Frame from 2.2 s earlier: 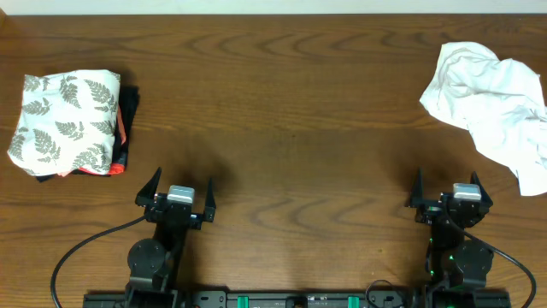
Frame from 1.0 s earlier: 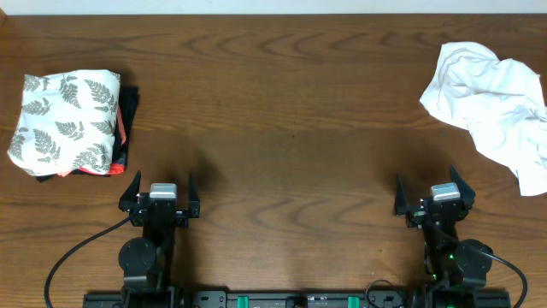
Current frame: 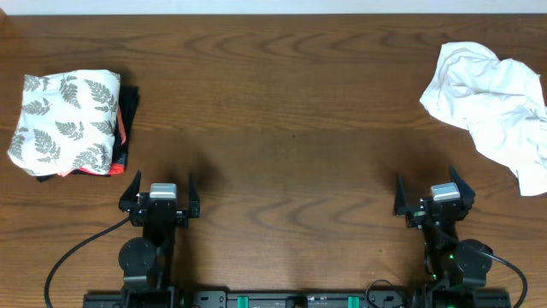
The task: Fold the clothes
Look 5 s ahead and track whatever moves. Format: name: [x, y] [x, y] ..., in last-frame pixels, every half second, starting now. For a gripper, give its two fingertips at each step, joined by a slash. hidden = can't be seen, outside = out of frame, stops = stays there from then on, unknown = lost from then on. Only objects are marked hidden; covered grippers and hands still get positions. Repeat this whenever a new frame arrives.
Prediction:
robot's left gripper: [143, 172]/[190, 174] [143, 172]/[190, 174] [143, 172]/[190, 174] [143, 172]/[190, 174] [146, 174]/[191, 173] [157, 180]/[199, 177] [158, 170]/[202, 168] [165, 166]/[209, 166] [158, 158]/[201, 150] stops
robot's right gripper: [397, 175]/[446, 167] [397, 175]/[446, 167] [397, 175]/[446, 167] [397, 175]/[446, 167] [395, 175]/[441, 171] [394, 175]/[436, 176] [401, 153]/[443, 157] [402, 150]/[445, 154] [444, 122]/[491, 138] [512, 106]/outside [507, 123]/[542, 144]

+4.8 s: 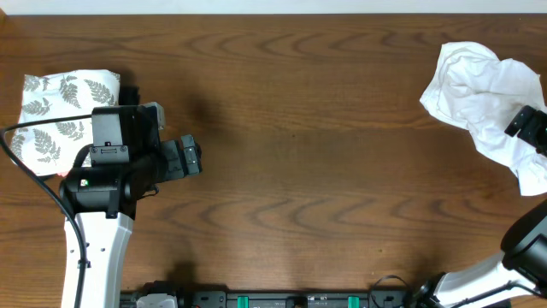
white garment: [494, 109] [494, 109] [494, 109] [494, 109] [494, 109] [494, 108] [494, 107] [478, 107] [446, 120] [419, 127] [412, 129]
robot's left gripper: [156, 156]/[199, 148] [156, 156]/[199, 148] [156, 156]/[199, 148] [156, 156]/[199, 148] [156, 156]/[199, 148] [156, 156]/[199, 148] [156, 156]/[199, 148] [156, 156]/[199, 148] [156, 156]/[199, 148] [164, 154]/[206, 147] [189, 138]/[228, 135]
robot's right gripper: [513, 124]/outside [502, 126]/[534, 145] [508, 127]/[529, 139] [535, 119]/[537, 120] [528, 120]/outside [524, 135]/[526, 136] [523, 108]/[523, 108] [395, 84]/[395, 84] [360, 81]/[360, 81] [330, 69]/[330, 69] [330, 89]/[330, 89]

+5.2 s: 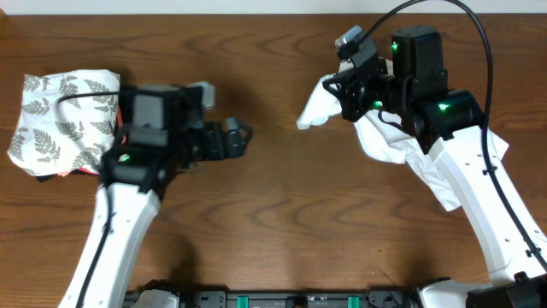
white garment: [409, 129] [401, 129] stops
robot's left gripper: [218, 131]/[256, 128] [265, 120]/[292, 104] [270, 112]/[279, 75] [289, 119]/[295, 80] [307, 109]/[310, 69] [315, 125]/[320, 85] [254, 147]/[286, 141] [251, 134]/[285, 149] [239, 106]/[284, 120] [268, 118]/[305, 134] [286, 113]/[322, 133]
robot's right gripper: [323, 81]/[323, 81] [317, 63]/[317, 63] [323, 62]/[323, 62] [320, 58]/[320, 58] [320, 58]/[320, 58] [321, 59]/[321, 59] [322, 59]/[322, 59] [330, 59]/[330, 59] stops

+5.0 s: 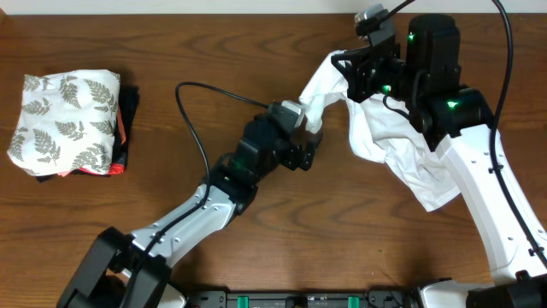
robot's left gripper: [286, 113]/[322, 133] [296, 104]/[320, 117] [292, 104]/[292, 104] [286, 102]/[286, 102] [277, 103]/[297, 113] [286, 101]/[311, 115] [299, 108]/[300, 109] [289, 112]/[290, 113] [268, 112]/[269, 113] [272, 125]/[285, 132] [295, 122]/[295, 122]
robot's right gripper: [334, 60]/[334, 60] [333, 61]/[333, 61] [332, 62]/[332, 62] [332, 65]/[332, 65] [331, 68]/[331, 68] [327, 70]/[327, 70] [323, 69]/[323, 69] stops

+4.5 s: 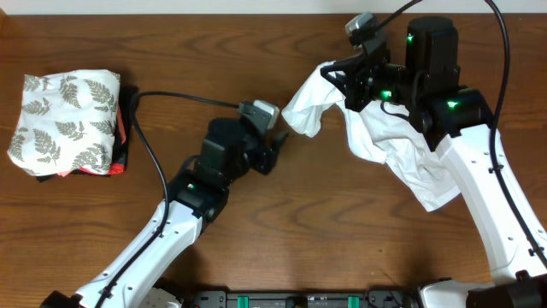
robot's left gripper: [272, 125]/[285, 132] [295, 122]/[295, 122] [298, 124]/[298, 124] [289, 124]/[290, 124] [227, 95]/[228, 95] [219, 132]/[219, 132] [251, 153]/[251, 153] [252, 152]/[253, 152] [253, 145]/[253, 144] [254, 136]/[253, 135] [253, 134]/[253, 133]

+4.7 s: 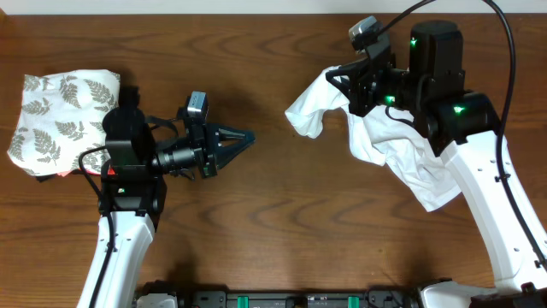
white garment: [394, 132] [395, 131] [395, 131] [396, 131] [395, 132] [396, 132] [397, 132] [397, 131] [394, 130] [376, 134] [355, 137]
robot's left gripper: [254, 136]/[254, 135] [253, 134]/[253, 133] [250, 124]/[250, 124] [254, 126]/[255, 126] [280, 120]/[281, 120] [286, 130]/[296, 134] [275, 121]/[303, 136] [293, 103]/[319, 121] [299, 108]/[300, 109] [253, 93]/[254, 94] [231, 108]/[232, 108]
robot's right gripper: [328, 75]/[328, 75] [328, 75]/[328, 75] [328, 76]/[328, 76] [329, 75]/[329, 75] [323, 77]/[323, 77] [330, 74]/[330, 74] [332, 73]/[332, 73] [329, 76]/[329, 76] [328, 77]/[328, 77] [322, 94]/[351, 77] [352, 135]/[391, 126]

